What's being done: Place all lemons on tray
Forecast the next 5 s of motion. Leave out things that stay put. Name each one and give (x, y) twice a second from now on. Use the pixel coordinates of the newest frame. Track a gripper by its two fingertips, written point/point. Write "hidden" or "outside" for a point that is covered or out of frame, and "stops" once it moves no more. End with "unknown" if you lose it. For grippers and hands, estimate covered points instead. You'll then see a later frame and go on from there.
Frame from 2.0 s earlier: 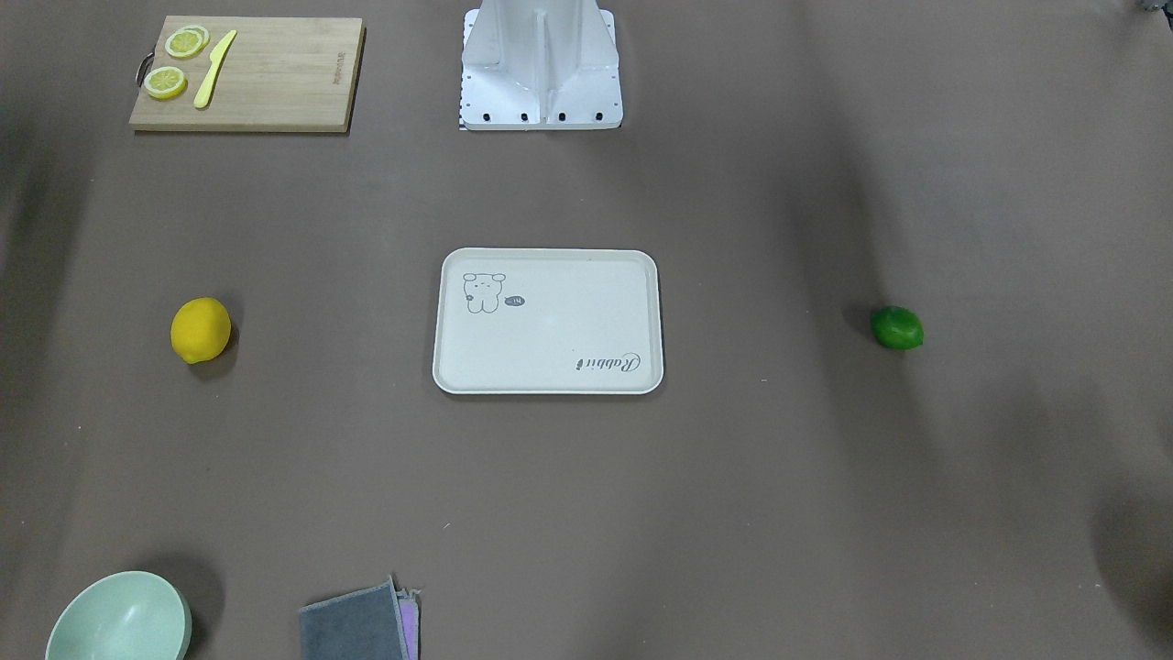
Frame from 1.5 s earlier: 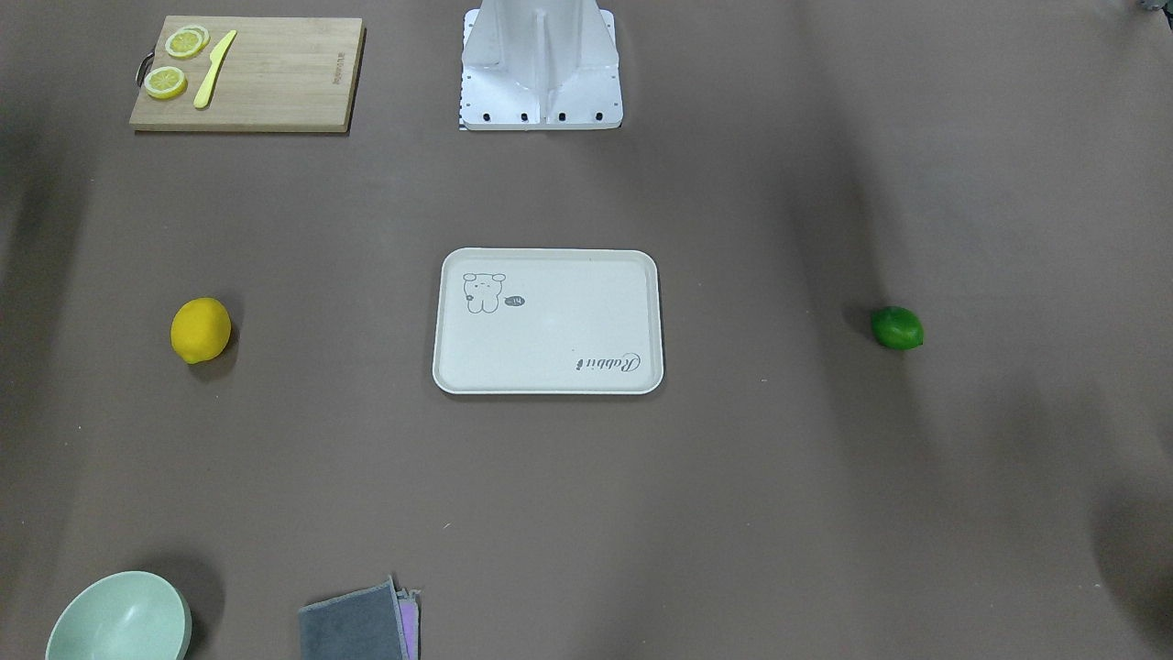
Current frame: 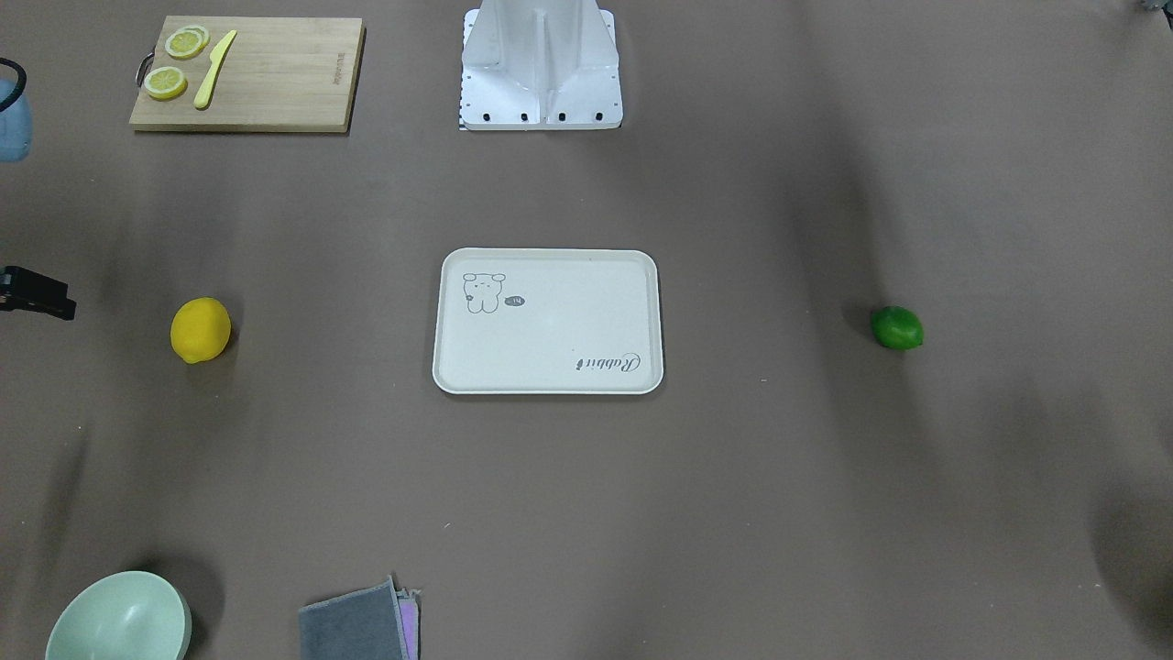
yellow lemon: (202, 330) (202, 330) (202, 330) (202, 330) (202, 330) (202, 330) (202, 330) (202, 330) (220, 335) (276, 334) (355, 324)
robot's left gripper: outside outside outside outside/(1135, 285) (1062, 324)/(997, 325) (980, 337)/(920, 338) (929, 333)/(871, 335) (925, 329)/(868, 332) (929, 327)/(873, 330) (930, 327)/(875, 331) (910, 324)/(874, 328)
robot's right gripper: (54, 315)/outside (151, 319)/(74, 322) (203, 313)/(129, 320) (206, 314)/(134, 324) (199, 323)/(128, 334) (204, 329)/(133, 340) (214, 335)/(144, 346) (209, 338)/(162, 346) (216, 347)/(169, 355) (303, 342)/(256, 346) (405, 330)/(359, 338)

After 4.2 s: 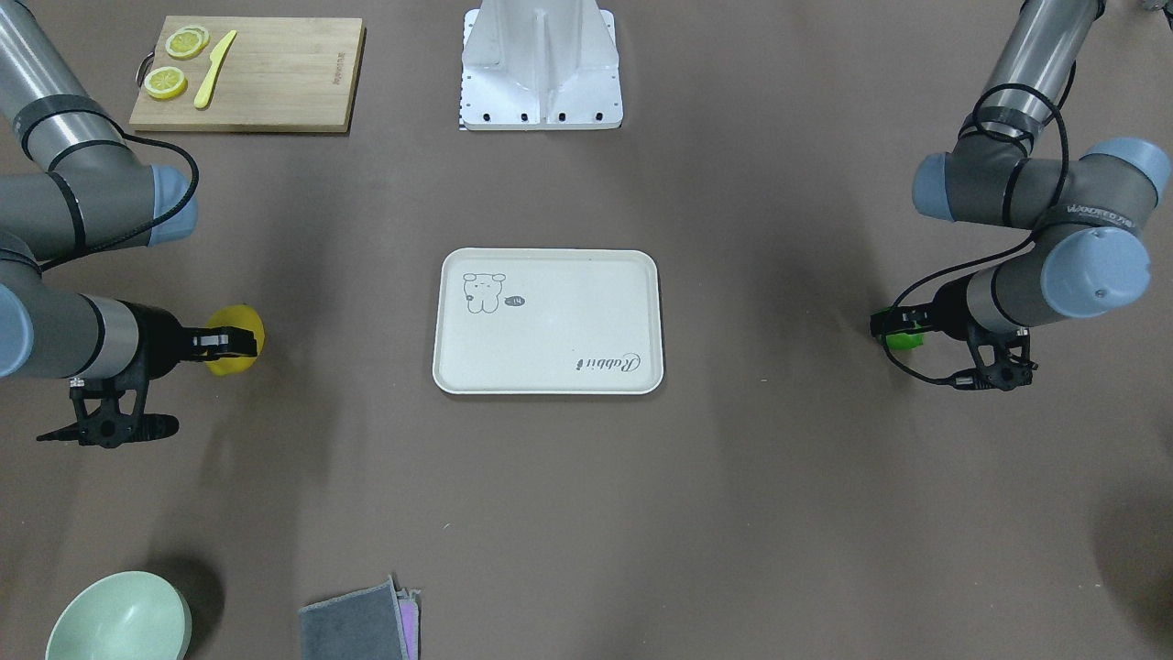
yellow lemon: (233, 339) (312, 329) (391, 319) (451, 312) (458, 315) (463, 320) stops
green lime: (898, 328) (897, 325) (897, 321) (867, 316) (759, 306) (673, 304) (616, 304) (606, 303) (599, 315) stops
robot's left gripper: (929, 326)/(873, 331) (928, 327)/(875, 332) (916, 324)/(881, 328) (893, 324)/(856, 322) (775, 317)/(736, 306) (680, 308)/(642, 291) (632, 318)/(595, 300) (637, 314)/(587, 291) (723, 341)/(662, 319) (886, 367)/(816, 360) (1062, 340)/(983, 341)
robot's right gripper: (245, 350)/(198, 355) (351, 335)/(304, 340) (437, 324)/(392, 334) (470, 315)/(427, 328) (476, 319)/(434, 331) (474, 322)/(431, 332) (483, 323)/(421, 337) (443, 354)/(375, 367) (328, 339)/(261, 357) (213, 288)/(147, 315) (45, 280)/outside

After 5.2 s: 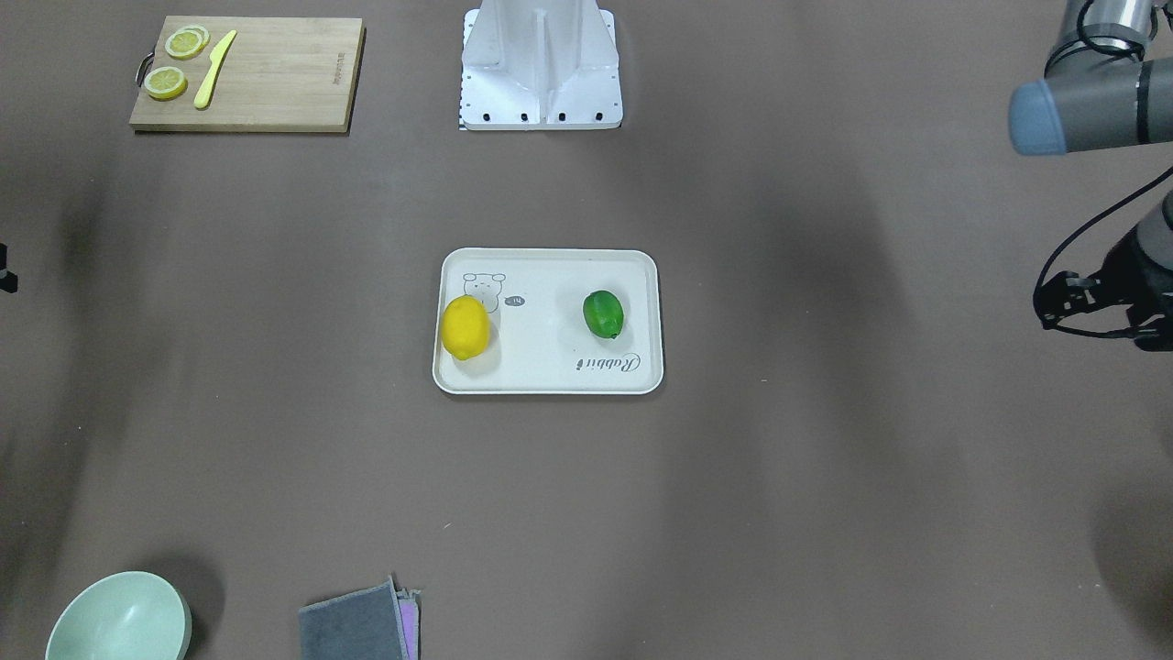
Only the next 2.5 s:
robot's left gripper: (1122, 323)/(1042, 325) outside/(1123, 288) outside outside stops

